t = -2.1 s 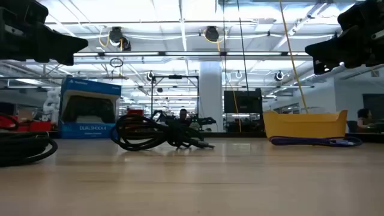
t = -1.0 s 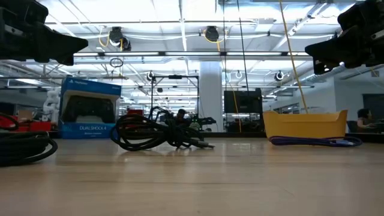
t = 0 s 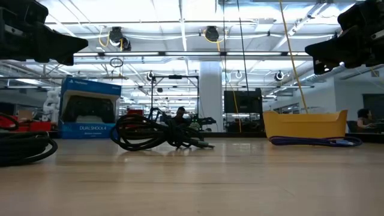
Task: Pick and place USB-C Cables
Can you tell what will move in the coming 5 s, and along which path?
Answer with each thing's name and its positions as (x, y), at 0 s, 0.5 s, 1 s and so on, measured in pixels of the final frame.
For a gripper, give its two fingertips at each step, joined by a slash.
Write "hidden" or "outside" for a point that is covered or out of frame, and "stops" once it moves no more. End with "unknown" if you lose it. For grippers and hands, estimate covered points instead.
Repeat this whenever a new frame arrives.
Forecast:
robot's left gripper: (87, 43)/(87, 43) (87, 43)/(87, 43) (87, 43)/(87, 43) (87, 43)/(87, 43) (87, 43)/(87, 43) (87, 43)/(87, 43) (87, 43)/(87, 43) (87, 43)/(87, 43) (87, 43)/(87, 43) (82, 3)/(82, 3) outside
robot's right gripper: (307, 54)/(307, 54) (307, 54)/(307, 54) (306, 54)/(306, 54) (306, 54)/(306, 54) (306, 46)/(306, 46) outside outside outside outside outside outside

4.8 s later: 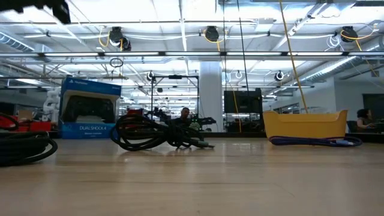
robot's left gripper: outside outside outside outside outside outside outside outside outside (142, 8)/(142, 8) (148, 1)/(148, 1)
robot's right gripper: outside outside outside outside outside outside outside (280, 33)/(280, 33) (280, 44)/(280, 44) (301, 88)/(301, 88) (305, 110)/(305, 110)

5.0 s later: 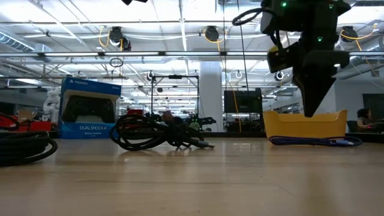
purple coiled USB cable: (316, 141) (316, 141) (316, 141) (316, 141) (316, 141) (316, 141) (317, 142) (311, 135) (307, 112) (301, 76) (290, 47)
robot's left gripper: (148, 1)/(148, 1) outside outside outside outside stops
robot's right gripper: (305, 110)/(305, 110) (306, 127)/(306, 127) (306, 127)/(303, 126) (309, 133)/(305, 131) (312, 139)/(307, 137) (310, 139)/(308, 138) (308, 138)/(308, 138) (305, 132)/(305, 132) (300, 113)/(300, 113) (299, 75)/(298, 75) (288, 48)/(287, 49)

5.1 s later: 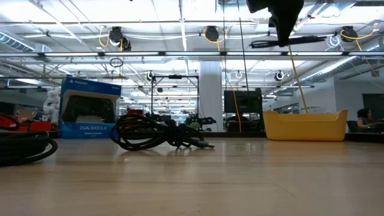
purple coiled USB cable: (288, 41) (287, 37) (287, 40) (288, 50) (293, 56) (297, 76) (303, 103) hidden hidden hidden hidden
robot's right gripper: (284, 44)/(284, 44) (285, 38)/(285, 39) (284, 42)/(284, 42) (286, 51)/(286, 51) (292, 57)/(292, 57) (297, 75)/(297, 75) (299, 104)/(299, 104) (298, 125)/(298, 125) (298, 128)/(298, 128) stops

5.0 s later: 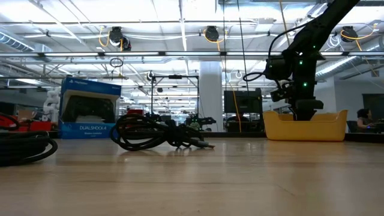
robot's right gripper: (299, 129)/(297, 127) (300, 117)/(299, 115) (312, 89)/(311, 89) (308, 56)/(309, 58) (303, 46)/(303, 49) (305, 27)/(303, 34) outside outside outside outside outside

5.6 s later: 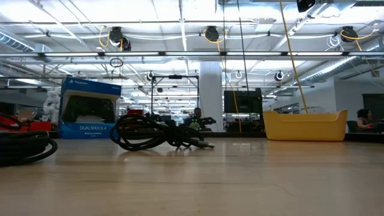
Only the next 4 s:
thick black coiled cable: (25, 148) (25, 148) (25, 148) (25, 148) (25, 148) (25, 148) (25, 148) (27, 146) (28, 121)
robot's left gripper: outside outside outside (39, 64)/(35, 62) (47, 111)/(33, 107) (57, 128)/(28, 126) (52, 154)/(26, 160) (50, 154)/(41, 156) (47, 143)/(40, 143)

